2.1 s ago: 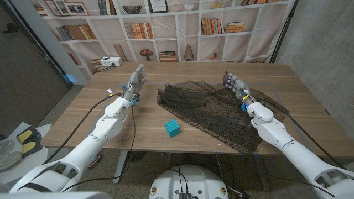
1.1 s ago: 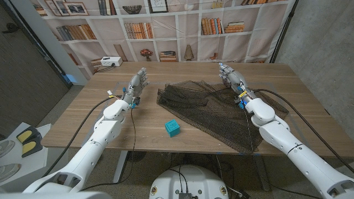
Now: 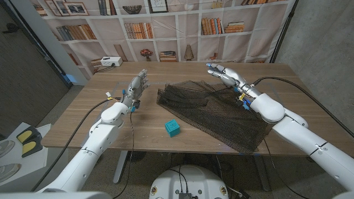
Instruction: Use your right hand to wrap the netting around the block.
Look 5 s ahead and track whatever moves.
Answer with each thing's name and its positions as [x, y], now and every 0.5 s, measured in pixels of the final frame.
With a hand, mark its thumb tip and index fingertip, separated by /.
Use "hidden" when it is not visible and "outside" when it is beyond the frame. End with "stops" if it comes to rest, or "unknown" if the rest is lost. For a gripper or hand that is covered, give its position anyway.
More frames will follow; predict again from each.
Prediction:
left robot hand: [142, 75]/[145, 70] [141, 76]/[144, 71] [138, 75]/[142, 70] [137, 75]/[140, 70] [137, 75]/[140, 70] [136, 77]/[140, 72] [136, 77]/[139, 72] [135, 78]/[138, 73] [134, 79]/[136, 74] stops
right robot hand: [209, 71]/[207, 64] [199, 78]/[196, 70] [189, 86]/[185, 75] [183, 96]/[178, 83] [179, 107]/[171, 92] [179, 115]/[168, 98] [179, 119]/[165, 103] [178, 125]/[161, 111] [179, 128]/[162, 115] [181, 130]/[164, 120] [181, 131]/[166, 122]

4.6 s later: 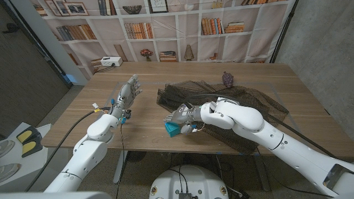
teal block: [173, 128] [173, 129] [173, 127] [174, 116] [182, 101] [194, 93] [206, 85] [217, 90] [223, 97] stops
left robot hand: [133, 80]/[136, 75] [133, 81]/[136, 76] [133, 81]/[136, 76] [133, 81]/[137, 76] [133, 81]/[137, 76] [134, 80]/[137, 75] [134, 80]/[137, 75] [136, 78]/[140, 73] [138, 76]/[143, 71] stops
right robot hand: [181, 131]/[164, 121] [181, 131]/[166, 122] [180, 128]/[167, 120] [180, 118]/[169, 107] [188, 104]/[177, 93] [199, 96]/[190, 85] [210, 88]/[204, 77] [219, 93]/[214, 82] [225, 97]/[221, 88] [225, 98]/[222, 89] [225, 99]/[222, 91]

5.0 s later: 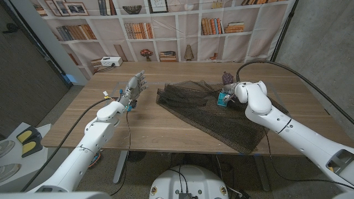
right robot hand: [225, 99]/[222, 91] [228, 96]/[230, 87] [234, 93]/[239, 83] [242, 90]/[249, 83] [250, 91]/[258, 84] [258, 93]/[267, 86] [264, 96]/[272, 90] [269, 99]/[277, 94] [272, 102]/[280, 99] [267, 101]/[272, 98] [259, 93]/[262, 89]

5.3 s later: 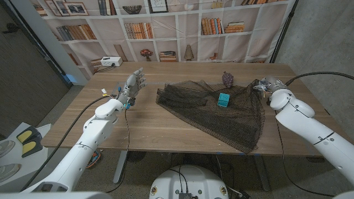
black netting: [219, 109] [217, 109] [215, 108] [212, 109] stops
left robot hand: [137, 72]/[142, 67] [136, 73]/[141, 68] [135, 74]/[140, 68] [135, 74]/[140, 69] [134, 75]/[138, 70] [133, 75]/[138, 70] [133, 76]/[138, 71] [131, 76]/[136, 71] stops
right robot hand: [254, 87]/[258, 83] [242, 83]/[247, 78] [231, 80]/[235, 75] [219, 84]/[223, 78] [211, 87]/[214, 82] [205, 85]/[211, 82] [201, 78]/[205, 75] [195, 75]/[196, 69] [185, 79]/[185, 69] [179, 84]/[179, 72] [176, 86]/[175, 75]

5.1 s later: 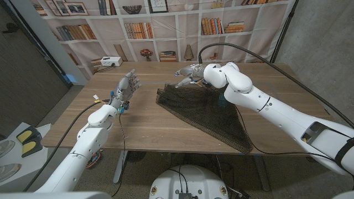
black netting: [210, 109] [210, 109] [210, 109] [210, 109] [210, 109] [210, 110] [210, 110] [208, 108] [209, 105] [213, 103] [216, 104]
right robot hand: [176, 87]/[175, 75] [176, 91]/[174, 79] [175, 95]/[172, 84] [176, 99]/[172, 87] [177, 101]/[172, 91] [177, 100]/[172, 94] [177, 96]/[174, 92] [180, 87]/[178, 84] [192, 78]/[191, 74] [208, 76]/[206, 71] [222, 79]/[222, 74]

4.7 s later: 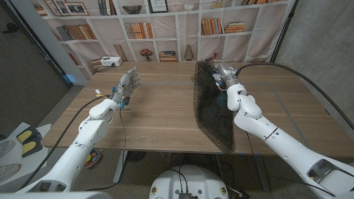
black netting: [215, 103] [217, 105] [222, 108] [226, 110] stops
left robot hand: [131, 72]/[136, 67] [133, 70]/[138, 65] [136, 70]/[140, 65] [138, 69]/[143, 65] [139, 69]/[144, 65] [140, 69]/[145, 65] [141, 69]/[146, 65] [143, 69]/[148, 64] [145, 69]/[150, 65] [148, 71]/[153, 67] [149, 72]/[154, 67]
right robot hand: [213, 76]/[212, 72] [228, 80]/[228, 75] [239, 88]/[240, 82] [247, 94]/[249, 89] [251, 98]/[257, 91] [252, 97]/[261, 87] [254, 93]/[265, 80] [250, 84]/[259, 75] [242, 85]/[248, 76] [233, 93]/[241, 87] [226, 104]/[236, 97]

